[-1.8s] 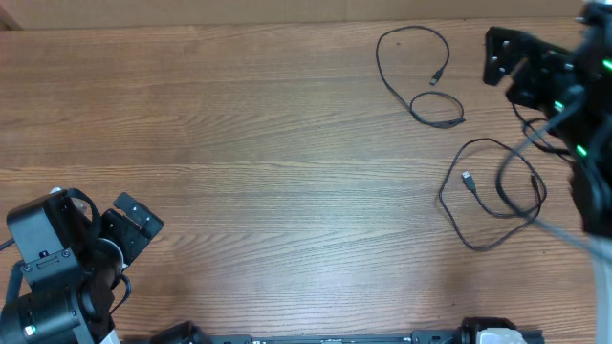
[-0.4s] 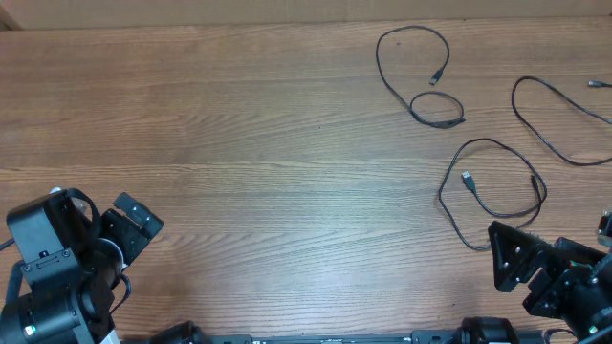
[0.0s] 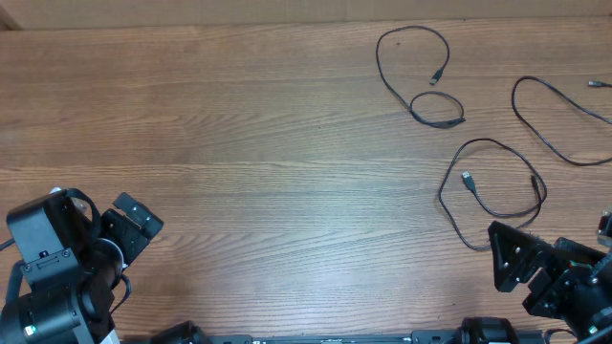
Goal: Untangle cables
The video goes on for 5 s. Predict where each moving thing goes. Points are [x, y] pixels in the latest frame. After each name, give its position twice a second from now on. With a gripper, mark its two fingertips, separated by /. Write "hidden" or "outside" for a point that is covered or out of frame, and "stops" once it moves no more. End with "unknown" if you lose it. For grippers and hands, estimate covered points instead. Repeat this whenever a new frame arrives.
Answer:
robot's right gripper: [496, 226]/[556, 240] [491, 224]/[549, 239] [510, 192]/[570, 194] [482, 194]/[534, 196] [467, 199]/[515, 204] [461, 194]/[506, 200] [464, 192]/[508, 203] [476, 186]/[519, 199] [468, 188]/[518, 196] stops

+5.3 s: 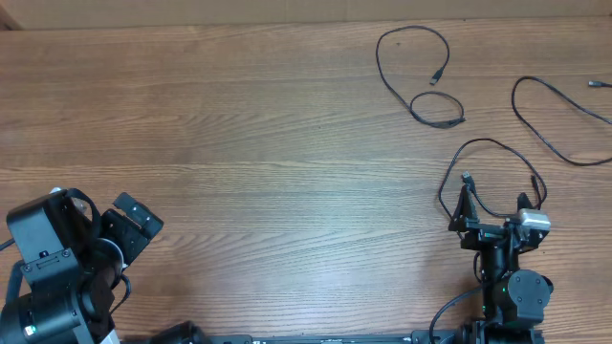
robot's left gripper: [104, 254]/[144, 208] [119, 246]/[164, 206] [132, 260]/[184, 233] [121, 302]/[175, 290] outside/[182, 336] outside outside outside/[170, 338] [52, 333]/[106, 318] [96, 280]/[121, 241] [122, 224]/[147, 195]

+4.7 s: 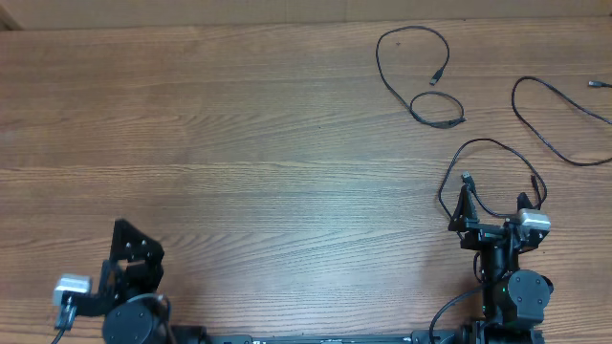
robot's left gripper: [110, 257]/[121, 220] [130, 218]/[169, 194] [146, 220]/[191, 202] [150, 220]/[195, 203] [165, 202]/[215, 199] [172, 203]/[221, 202] stops

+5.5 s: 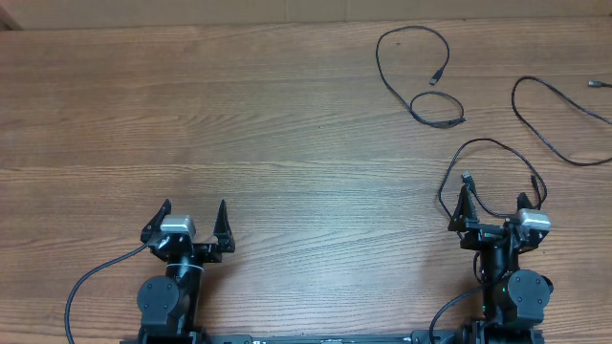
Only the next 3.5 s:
robot's right gripper: [467, 188]/[518, 196] [460, 189]/[512, 194] [458, 189]/[509, 193] [458, 189]/[509, 193] [452, 191]/[505, 192] stops

